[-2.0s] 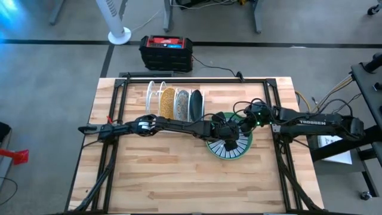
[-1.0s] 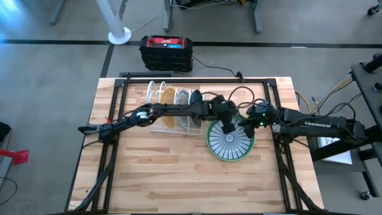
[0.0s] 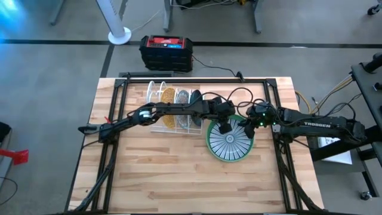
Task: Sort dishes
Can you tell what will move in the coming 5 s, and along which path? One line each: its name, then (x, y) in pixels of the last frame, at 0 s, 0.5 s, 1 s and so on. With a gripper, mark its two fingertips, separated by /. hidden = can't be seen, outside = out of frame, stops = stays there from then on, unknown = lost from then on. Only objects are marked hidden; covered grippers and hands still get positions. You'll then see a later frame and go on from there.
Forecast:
striped plate: (230, 139) (230, 139) (230, 139) (230, 138) (230, 138) (230, 138) (230, 137) (229, 134) (230, 131) (232, 129) (233, 127)
robot's left gripper: (226, 117)/(226, 117) (228, 118)/(228, 118) (227, 119)/(227, 119) (227, 117)/(227, 118) (226, 116)/(227, 121) (220, 118)/(222, 123) (218, 119)/(219, 125) (223, 122)/(224, 127) (223, 123)/(224, 125) (225, 122)/(225, 122) (226, 117)/(226, 117)
robot's right gripper: (239, 124)/(239, 124) (238, 123)/(238, 123) (238, 123)/(238, 123) (238, 122)/(238, 122) (238, 122)/(238, 122) (238, 122)/(238, 122) (238, 121)/(238, 121) (238, 118)/(238, 118) (238, 116)/(238, 116) (239, 116)/(239, 115) (239, 114)/(240, 110)

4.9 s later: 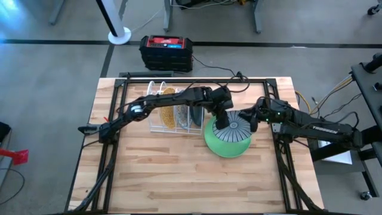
striped plate: (233, 127) (235, 127) (234, 121) (225, 107) (206, 91) (188, 84) (176, 72) (164, 60) (155, 65) (154, 73) (156, 77)
robot's left gripper: (227, 118)/(228, 118) (227, 115)/(227, 116) (227, 114)/(227, 114) (215, 101)/(215, 101) (193, 90)/(193, 91) (176, 82)/(176, 83) (157, 63)/(157, 63) (150, 58)/(150, 58) (142, 62)/(142, 62) (145, 71)/(145, 71) (146, 75)/(146, 75)
robot's right gripper: (238, 115)/(240, 111) (245, 109)/(246, 103) (253, 101)/(255, 97) (252, 102)/(255, 98) (250, 103)/(253, 99) (248, 104)/(251, 100) (247, 104)/(249, 100) stops

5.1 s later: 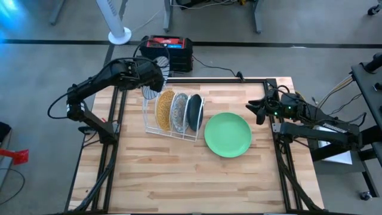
striped plate: (156, 78) (157, 81) (157, 82) (158, 82) (158, 82) (157, 83) (158, 84) (160, 86) (163, 89) stops
white wire dish rack: (173, 115) (174, 115) (174, 115) (174, 115) (174, 115) (173, 115) (172, 113) (175, 116) (178, 118) stops
yellow patterned plate: (166, 110) (166, 111) (166, 111) (166, 111) (166, 111) (167, 110) (168, 108) (171, 110) (173, 112) stops
light blue patterned plate: (180, 113) (180, 113) (180, 113) (180, 113) (180, 113) (181, 113) (181, 112) (183, 115) (186, 117) stops
dark teal plate: (195, 113) (195, 113) (195, 114) (195, 114) (195, 114) (195, 114) (195, 116) (198, 117) (200, 119) (202, 117) (202, 117)
robot's left gripper: (147, 76)/(147, 76) (148, 79)/(148, 79) (148, 79)/(148, 79) (148, 79)/(148, 79) (149, 80)/(149, 80) (149, 80)/(149, 81) (150, 82)/(150, 82) (153, 84)/(153, 85) (155, 86)/(155, 86) (155, 86)/(155, 86) (154, 83)/(154, 83)
robot's right gripper: (245, 106)/(248, 103) (236, 112)/(237, 109) (217, 109)/(219, 104) (208, 106)/(209, 100) (201, 103)/(202, 97) (201, 97)/(201, 97) (201, 97)/(201, 97) (201, 100)/(201, 100) (201, 102)/(201, 100) (201, 102)/(201, 97) (207, 103)/(208, 94)

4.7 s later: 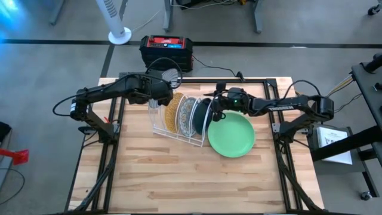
striped plate: (164, 88) (163, 88) (163, 88) (162, 87) (162, 84) (161, 84) (160, 82) (161, 83) (162, 85) (162, 90) (163, 100)
robot's left gripper: (154, 85)/(155, 85) (154, 83)/(154, 83) (154, 85)/(155, 86) (154, 86)/(154, 86) (154, 84)/(155, 84) (155, 84)/(155, 85) (154, 84)/(154, 85) (153, 85)/(154, 85) (157, 88)/(157, 88) (157, 92)/(158, 93) (157, 102)/(159, 102)
robot's right gripper: (203, 101)/(203, 95) (210, 104)/(211, 96) (207, 102)/(207, 98) (207, 99)/(207, 99) (206, 96)/(206, 96) (205, 94)/(205, 94) (204, 93)/(204, 92) (205, 90)/(205, 90) stops

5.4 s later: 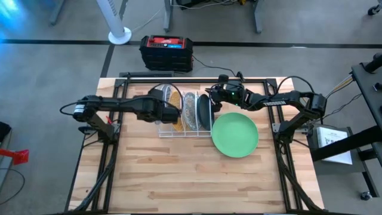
robot's left gripper: (157, 106)/(158, 107) (159, 110)/(160, 110) (160, 111)/(161, 112) (162, 116)/(163, 116) (162, 115)/(163, 116) (163, 115)/(167, 116) (163, 116)/(168, 118) (164, 116)/(168, 119) (164, 115)/(168, 117) (167, 109)/(171, 111) (170, 104)/(175, 107)

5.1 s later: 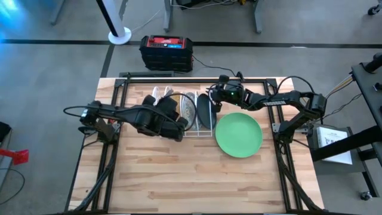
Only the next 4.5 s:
robot's left gripper: (170, 105)/(175, 108) (164, 111)/(168, 114) (157, 112)/(161, 115) (147, 100)/(152, 102) (145, 98)/(150, 99) (143, 94)/(148, 95) (145, 93)/(154, 96) (149, 97)/(158, 101) (147, 99)/(155, 102) (148, 102)/(153, 103)
robot's right gripper: (205, 91)/(206, 89) (207, 94)/(208, 91) (215, 93)/(216, 90) (223, 97)/(224, 94) (224, 105)/(226, 102) (223, 110)/(225, 105) stops

